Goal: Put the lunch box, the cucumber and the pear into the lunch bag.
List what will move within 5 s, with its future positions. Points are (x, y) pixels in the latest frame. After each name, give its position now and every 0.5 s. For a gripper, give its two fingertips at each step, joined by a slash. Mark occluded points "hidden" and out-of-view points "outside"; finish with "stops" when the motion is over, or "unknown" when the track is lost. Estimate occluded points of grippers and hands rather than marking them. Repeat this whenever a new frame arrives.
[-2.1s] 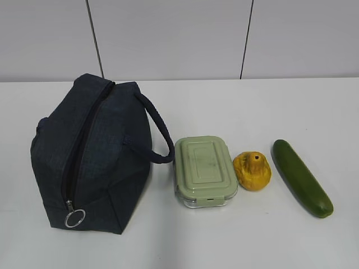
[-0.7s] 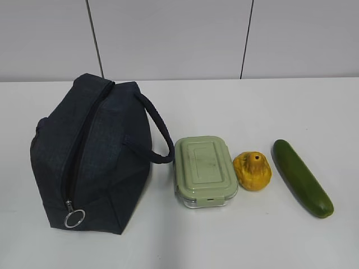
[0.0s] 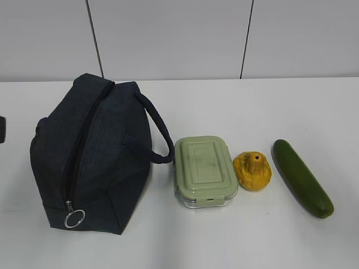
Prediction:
navy lunch bag: (93, 155) (93, 155) (93, 155) (93, 155) (92, 155) (92, 155) (91, 154) (91, 154) (91, 154) (93, 151) (96, 145)
green cucumber: (302, 179) (302, 179) (302, 179) (302, 179) (302, 179) (302, 179) (302, 179) (302, 179) (301, 174) (281, 143) (233, 69)
robot's left gripper: outside (28, 82)/(41, 76) (12, 113)/(26, 110) (33, 132)/(45, 132) (47, 144)/(57, 144) (53, 144)/(53, 144) (53, 143)/(54, 143) (54, 142)/(54, 142) (54, 142)/(55, 142) (54, 141)/(55, 141) (57, 137)/(58, 137)
robot's right gripper: outside (327, 157)/(343, 156) (331, 141)/(347, 142) (328, 151)/(344, 152) (328, 150)/(344, 151) (326, 155)/(341, 155) (312, 176)/(333, 173) (307, 192)/(327, 187) (305, 207)/(324, 202) (300, 167)/(313, 167) (248, 81)/(258, 86)

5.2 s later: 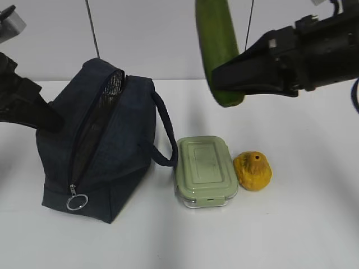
green cucumber: (218, 45) (121, 69) (97, 95) (120, 121) (122, 126) (115, 115) (108, 141) (104, 153) stops
yellow pear: (252, 171) (252, 171) (252, 171) (252, 171) (252, 171) (252, 171) (252, 171) (252, 171) (252, 171) (247, 148) (238, 111)
robot's left gripper: (59, 128)/(60, 128) (63, 121)/(63, 121) (71, 123)/(72, 123) (72, 121)/(73, 121) (74, 122)/(74, 122) (74, 123)/(74, 123) (73, 124)/(74, 124) (71, 125)/(72, 125) stops
robot's right gripper: (215, 85)/(226, 88) (110, 108)/(128, 112) (83, 132)/(103, 135) (118, 158)/(137, 159) (111, 155)/(132, 155) (98, 137)/(121, 139) (93, 143)/(122, 143) (173, 115)/(197, 107) (239, 158)/(263, 144) (242, 168)/(259, 156) (246, 132)/(253, 128)

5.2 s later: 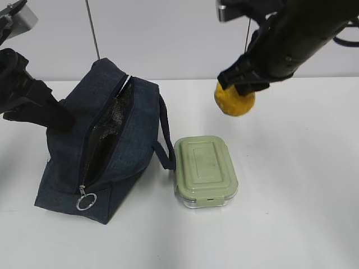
yellow pear: (234, 96) (128, 92) (116, 138) (124, 148) (127, 153) (124, 159) (122, 163) stops
lunch box with green lid: (205, 171) (205, 171) (205, 171) (205, 171) (205, 171) (205, 171) (205, 171) (205, 171) (205, 171) (204, 174) (211, 160)
robot's right gripper: (238, 87)/(245, 84) (143, 81)/(150, 78) (127, 131)/(134, 127) (124, 146)/(135, 137) (138, 98)/(160, 91) (226, 129)/(242, 133) (221, 150)/(239, 153) (213, 156)/(230, 161) (212, 164)/(228, 168) (215, 164)/(223, 167) (220, 153)/(229, 155)

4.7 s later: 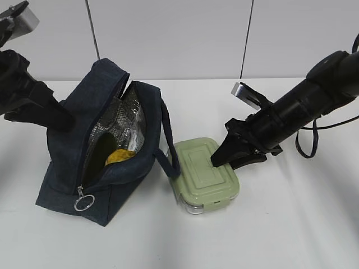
navy lunch bag: (100, 144) (98, 143) (99, 144) (99, 144) (99, 144) (101, 144) (99, 146) (95, 147) (96, 146) (96, 146) (109, 147)
yellow pear: (122, 163) (118, 161) (120, 162) (121, 162) (121, 162) (121, 165) (122, 167) (123, 161) (123, 161) (123, 161) (133, 160)
lunch box with green lid: (203, 175) (217, 149) (243, 120) (214, 106) (128, 77) (130, 106) (122, 128) (105, 141) (102, 146) (102, 146) (108, 145)
robot's left gripper: (71, 126)/(72, 126) (71, 126)/(71, 126) (71, 127)/(71, 127) (71, 128)/(71, 128) (71, 128)/(71, 128) (72, 127)/(72, 127) (70, 128)/(71, 128) (71, 129)/(71, 129) (70, 129)/(71, 129) (70, 129)/(71, 129) (75, 133)/(75, 133)
robot's right gripper: (214, 164)/(223, 167) (228, 138)/(237, 140) (252, 107)/(261, 110) (241, 92)/(248, 98) (151, 69)/(160, 75) (169, 119)/(180, 120) (118, 117)/(131, 118) (99, 120)/(123, 121) (137, 94)/(159, 93) (148, 122)/(167, 120) (164, 126)/(165, 126)

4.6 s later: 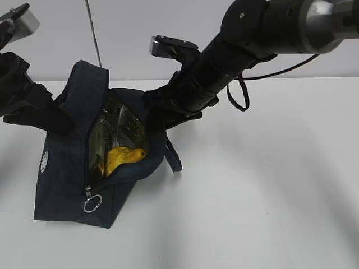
navy lunch bag: (96, 146) (114, 147) (158, 146) (160, 147) stops
yellow pear: (123, 161) (137, 159) hidden hidden hidden hidden hidden hidden hidden hidden hidden
lunch box with green lid: (102, 146) (110, 145) (155, 149) stops
robot's left gripper: (70, 129)/(71, 129) (79, 132)/(79, 132) (120, 119)/(121, 119) (117, 113)/(129, 113) (82, 94)/(100, 98) (32, 90)/(53, 96) (34, 103)/(54, 111) (44, 139)/(65, 154) (41, 155)/(62, 166) (57, 188)/(73, 200) (76, 205)/(89, 221)
robot's right gripper: (147, 127)/(163, 125) (172, 126)/(173, 126) (201, 131)/(201, 131) (190, 127)/(217, 121) (202, 116)/(229, 109) (244, 139)/(271, 130) (244, 162)/(264, 149) (178, 219)/(194, 195) (146, 224)/(161, 201) (135, 231)/(150, 206) (134, 231)/(149, 206)

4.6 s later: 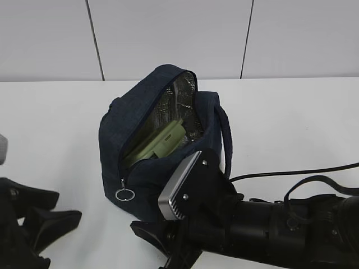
robot's left gripper: (62, 204)/(78, 216) (78, 194)/(91, 212) (88, 227)/(96, 246) (90, 239)/(95, 257) (93, 142)/(105, 152) (93, 179)/(105, 189) (47, 184)/(60, 189) (41, 178)/(54, 183) (41, 176)/(54, 180) stops
robot's right gripper: (134, 230)/(149, 206) (134, 231)/(149, 206) (134, 231)/(148, 207) (133, 230)/(148, 206) (131, 228)/(146, 204) (122, 222)/(137, 200) (123, 215)/(138, 196) (118, 219)/(133, 200) (108, 234)/(123, 214) (106, 212)/(122, 194) (113, 210)/(129, 194)

